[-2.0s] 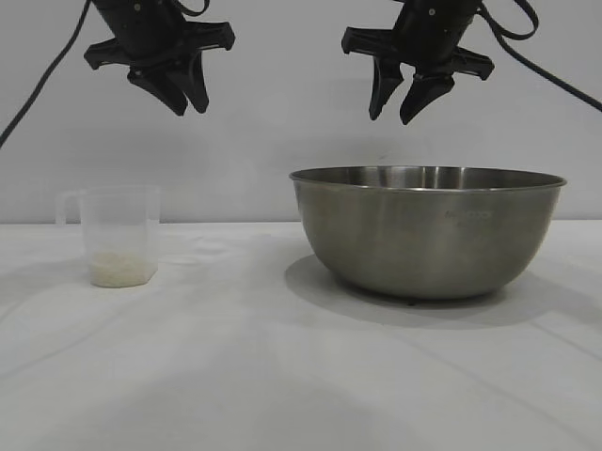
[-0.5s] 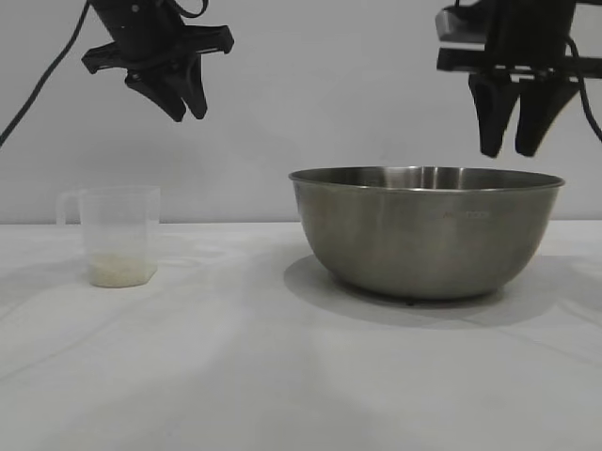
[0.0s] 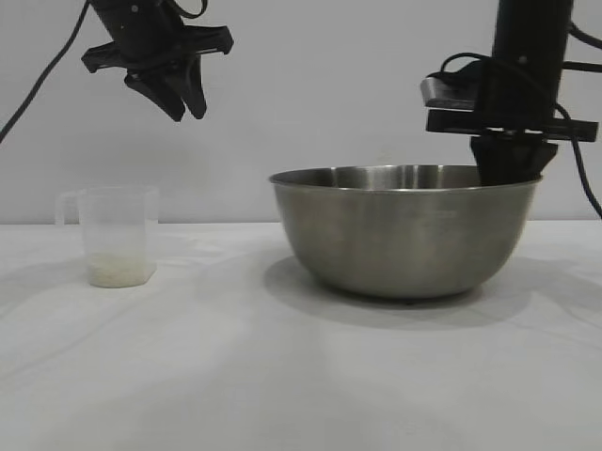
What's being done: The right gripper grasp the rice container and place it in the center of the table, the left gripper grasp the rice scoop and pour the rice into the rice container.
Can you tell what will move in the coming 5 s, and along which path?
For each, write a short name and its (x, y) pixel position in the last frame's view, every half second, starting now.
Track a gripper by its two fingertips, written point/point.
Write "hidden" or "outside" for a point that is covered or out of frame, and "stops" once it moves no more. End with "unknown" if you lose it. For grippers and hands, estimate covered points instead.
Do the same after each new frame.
stainless steel bowl: (404, 229) (320, 250) stops
left gripper: (178, 120)/(199, 118) (176, 120)/(198, 118) (175, 119)/(197, 117) (174, 119)/(195, 117) (167, 106)/(189, 104) (145, 81)/(168, 80) (69, 58)/(96, 53) (42, 131)/(47, 95) (41, 233)/(48, 202) (73, 247)/(90, 227) (98, 238)/(119, 224)
right gripper: (503, 205)/(515, 204) (430, 221)/(444, 217) outside outside outside outside outside outside outside outside outside

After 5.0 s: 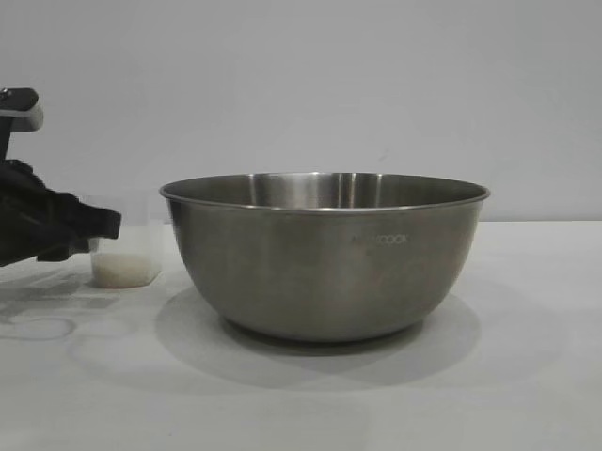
clear plastic measuring cup: (121, 236) (121, 233) (161, 124) (235, 85) (264, 125) (256, 154) (259, 153) (263, 97) (118, 106) (78, 205) (91, 239)
left gripper: (97, 241)/(119, 225) (107, 215)/(129, 205) (162, 98)/(175, 93) (264, 38)/(268, 30) (321, 78)/(327, 64) (319, 110)/(326, 97) (317, 111)/(325, 99) (273, 50)/(280, 41) (133, 69)/(146, 66) (92, 183)/(103, 181) (56, 245)/(87, 233)

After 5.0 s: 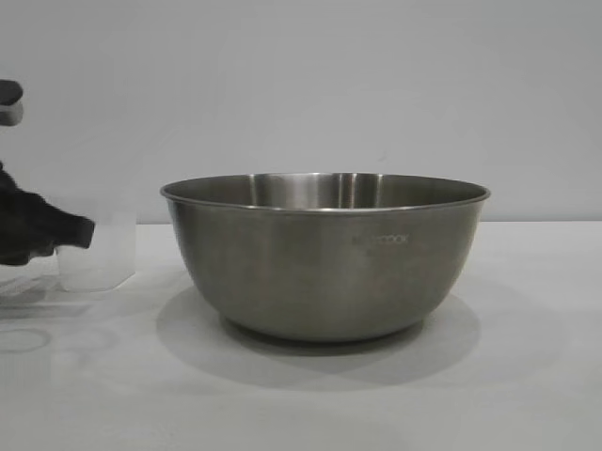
left gripper: (60, 246)/(92, 234) (13, 231)/(28, 219) outside outside outside outside outside outside outside outside outside

